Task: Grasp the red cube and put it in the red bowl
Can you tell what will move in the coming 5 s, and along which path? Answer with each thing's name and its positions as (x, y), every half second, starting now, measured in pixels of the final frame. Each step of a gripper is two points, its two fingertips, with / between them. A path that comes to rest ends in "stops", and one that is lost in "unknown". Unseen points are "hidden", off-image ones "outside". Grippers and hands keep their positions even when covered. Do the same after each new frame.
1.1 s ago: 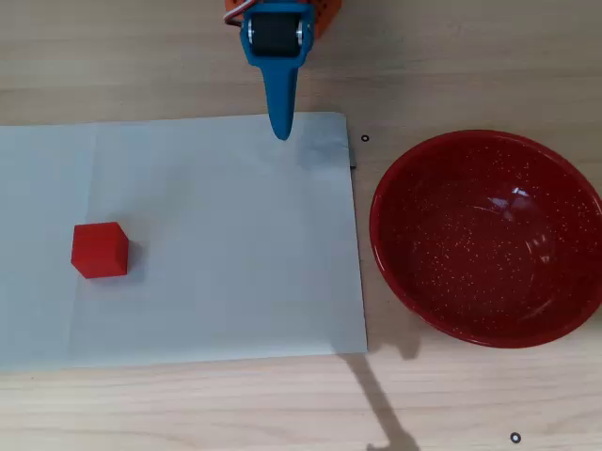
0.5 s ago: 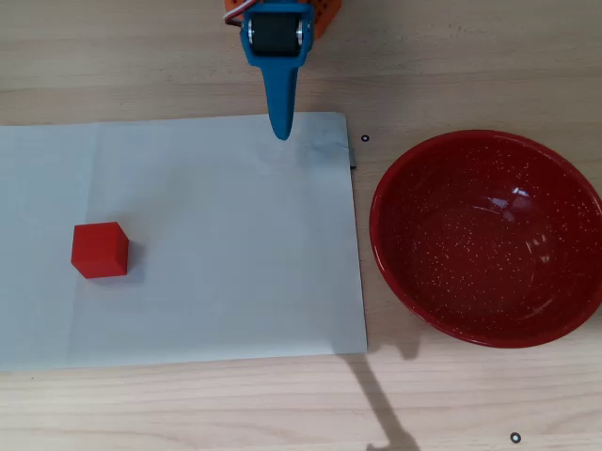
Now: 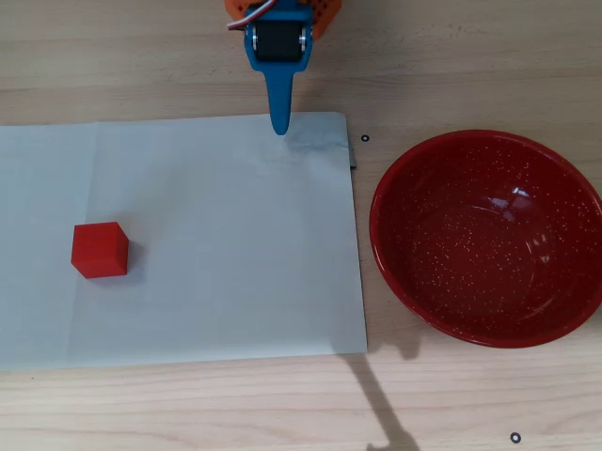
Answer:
red cube: (100, 250) (100, 250) (100, 250) (100, 250) (100, 250) (100, 250) (100, 250) (100, 250) (100, 250) (100, 234) (101, 217)
blue robot gripper: (280, 133)/(280, 126) (256, 94)/(257, 86) (206, 83)/(208, 73) (166, 147)/(173, 108) (127, 211)/(137, 142) (91, 267)/(108, 171) (77, 291)/(101, 182) (77, 315)/(102, 205) (86, 325)/(107, 219) (90, 291)/(104, 206) (94, 258)/(101, 193)

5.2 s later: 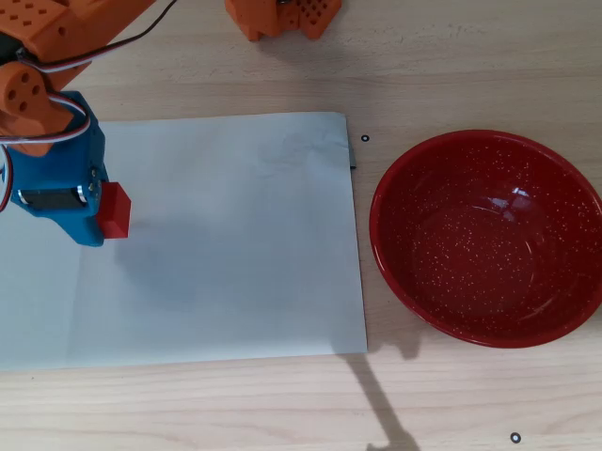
red cube: (102, 210) (192, 183) (293, 184) (401, 204) (508, 224) (489, 252) (473, 275) stops
blue robot gripper: (96, 244)/(100, 188) (189, 223)/(191, 160) (301, 213)/(288, 151) (424, 211)/(390, 155) (546, 208)/(491, 159) (453, 143)/(426, 117) (351, 81)/(348, 74) (283, 71)/(283, 65) (274, 111)/(274, 105) (275, 136)/(275, 129) (277, 139)/(277, 132)

